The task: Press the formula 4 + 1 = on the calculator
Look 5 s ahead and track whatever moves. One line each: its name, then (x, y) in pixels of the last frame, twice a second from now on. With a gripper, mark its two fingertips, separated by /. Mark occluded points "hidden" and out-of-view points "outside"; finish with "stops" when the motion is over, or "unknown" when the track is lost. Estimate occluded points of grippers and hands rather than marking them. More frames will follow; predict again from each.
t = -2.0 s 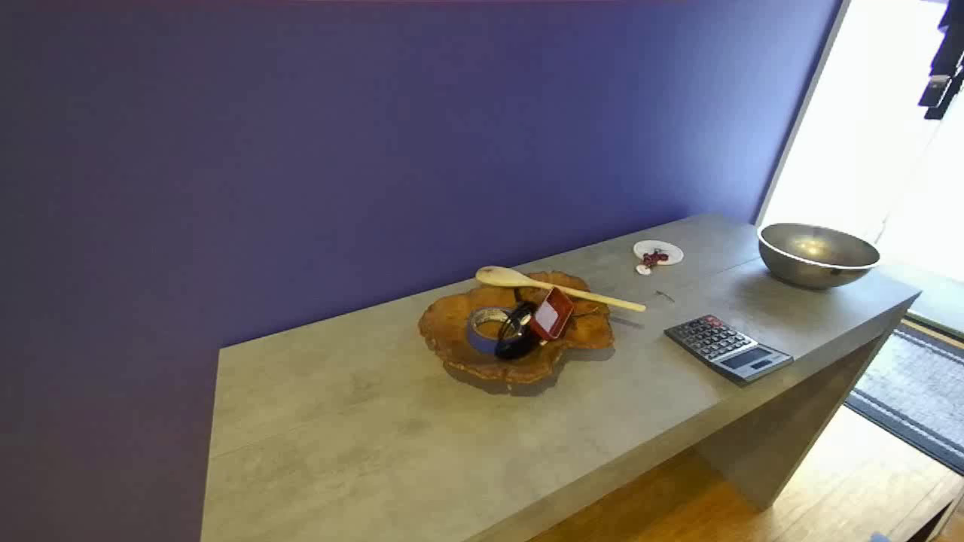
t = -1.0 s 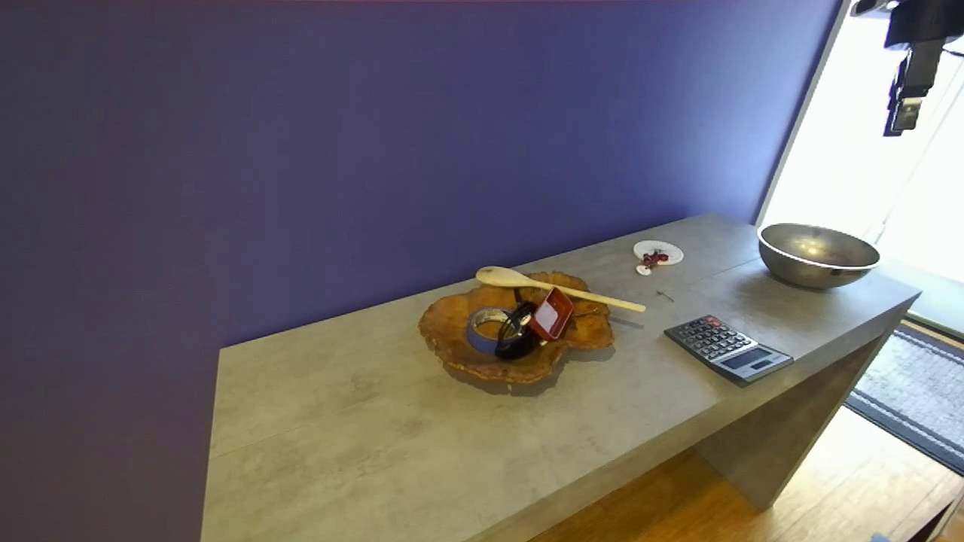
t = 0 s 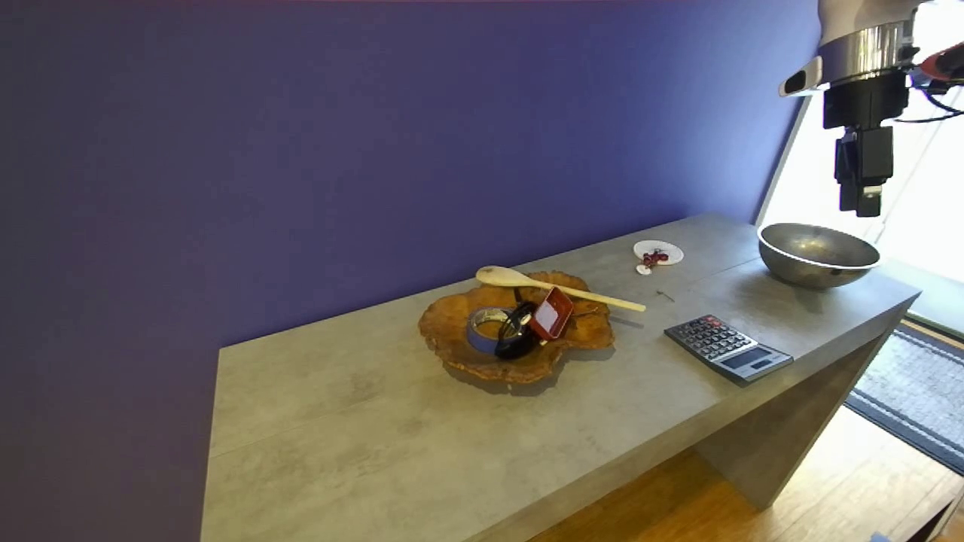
gripper: (850, 210)/(867, 216) (823, 223)/(834, 233) (785, 247)/(787, 266) (784, 250)/(782, 268) (777, 276)/(769, 292) (750, 296)/(746, 302) (738, 311)/(738, 312) (729, 318)/(729, 318) (729, 318)/(729, 318) (735, 318)/(735, 318) (743, 330)/(743, 330)

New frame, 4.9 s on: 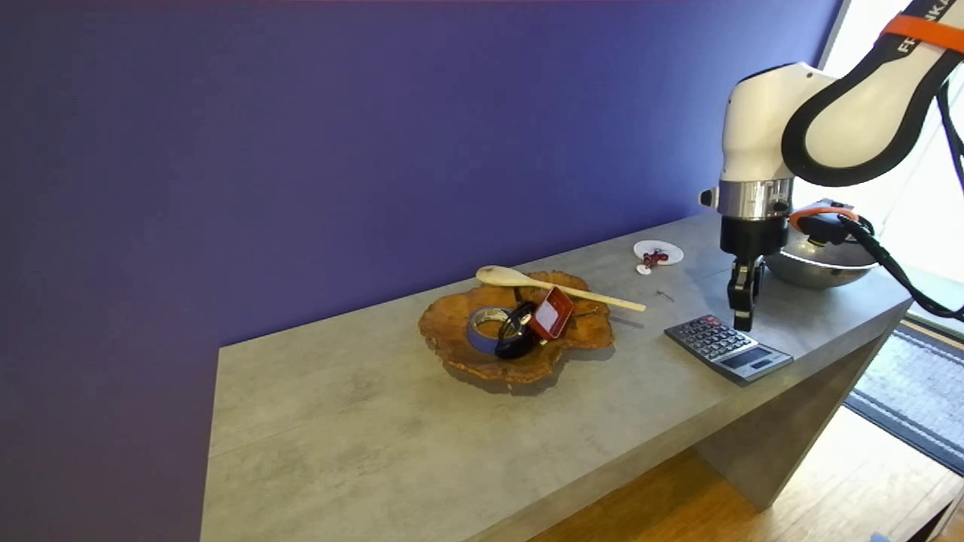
gripper: (742, 328)/(742, 328) (737, 335)/(737, 335) (731, 336)/(731, 336) (732, 334)/(731, 335) (728, 335)/(727, 335) (727, 335)/(727, 335) (727, 335)/(727, 335) (727, 335)/(727, 335) (726, 335)/(726, 335) (726, 335)/(726, 335) (722, 327)/(722, 328)

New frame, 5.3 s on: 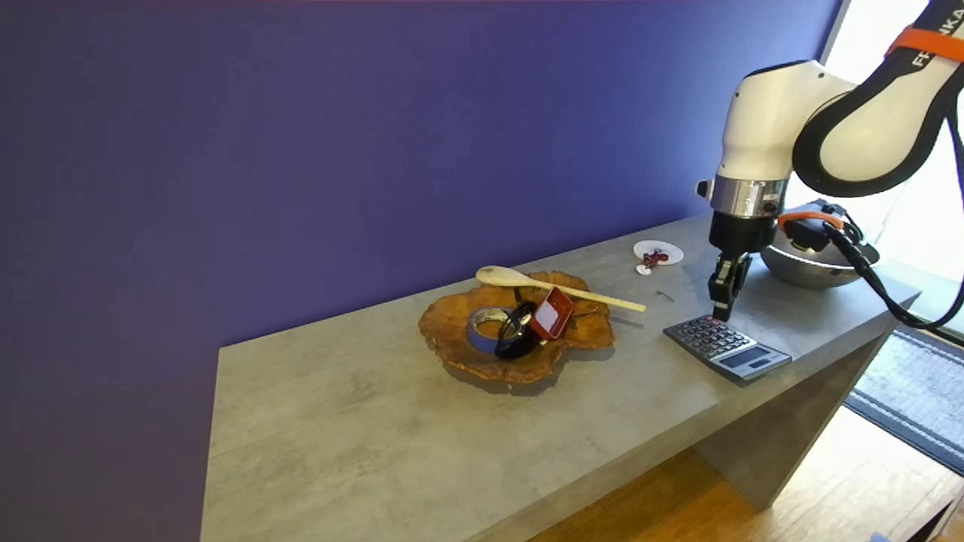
gripper: (720, 318)/(720, 318) (715, 312)/(715, 312) (705, 314)/(705, 314) (708, 332)/(708, 332) (707, 339)/(707, 339) (704, 342)/(704, 342) stops

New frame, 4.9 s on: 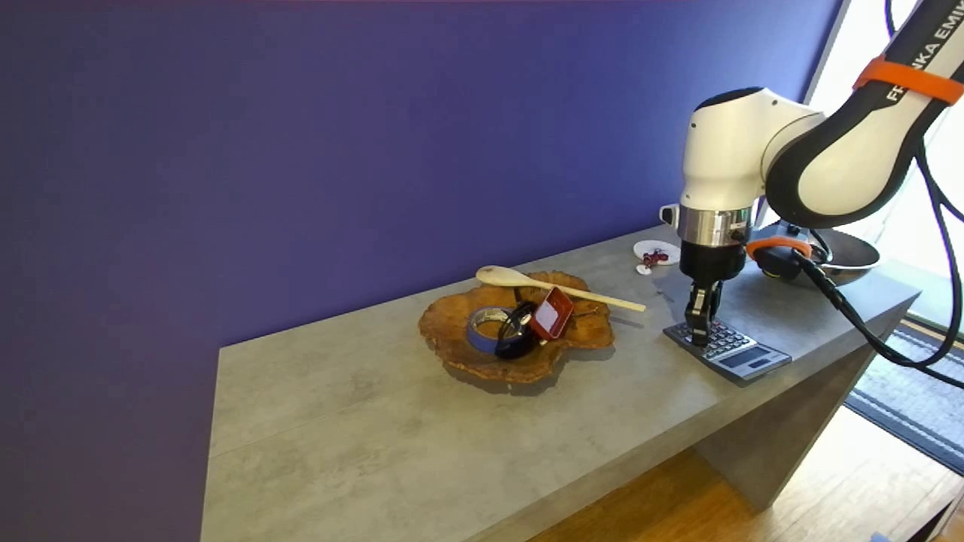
gripper: (700, 342)/(699, 343) (700, 342)/(700, 342) (699, 334)/(699, 335) (702, 323)/(702, 323) (711, 322)/(711, 322) (715, 327)/(715, 328) stops

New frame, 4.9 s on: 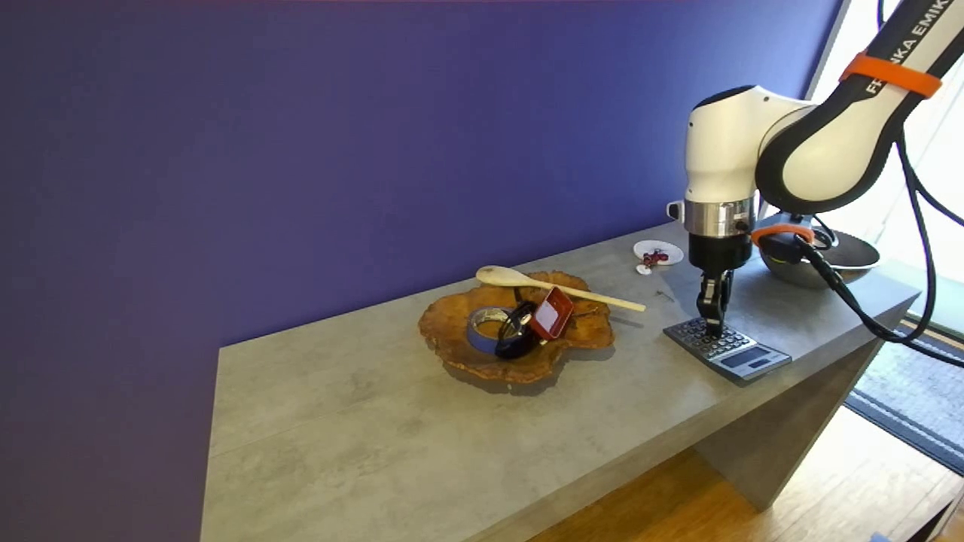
gripper: (714, 333)/(714, 333) (714, 332)/(714, 332) (708, 328)/(708, 329) (705, 320)/(705, 320) (702, 315)/(702, 315) (699, 315)/(699, 315) (693, 320)/(693, 320) (691, 323)/(690, 324) stops

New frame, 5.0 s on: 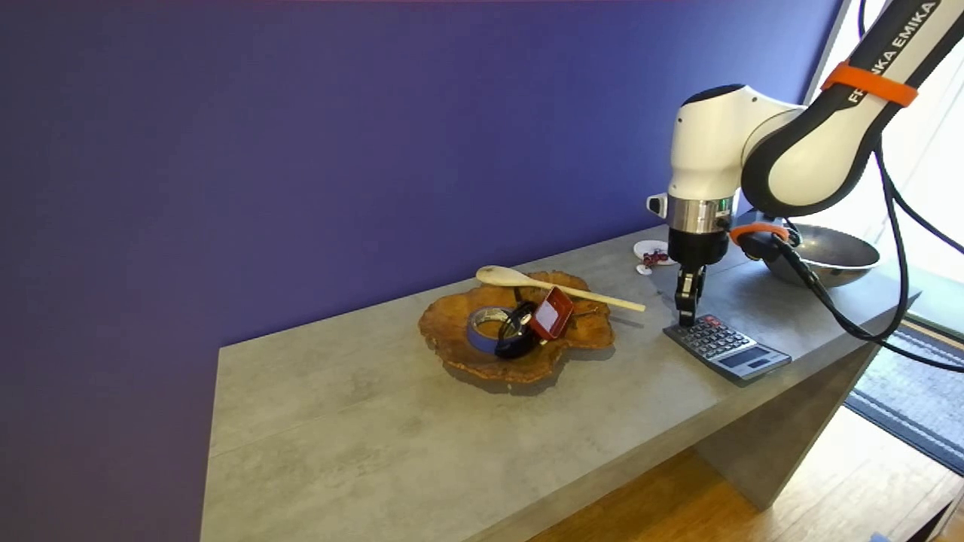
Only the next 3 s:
gripper: (686, 323)/(686, 324) (686, 323)/(686, 323) (691, 313)/(691, 313) (709, 292)/(704, 302) (743, 273)/(727, 291) (767, 259)/(749, 278) (780, 253)/(763, 273)

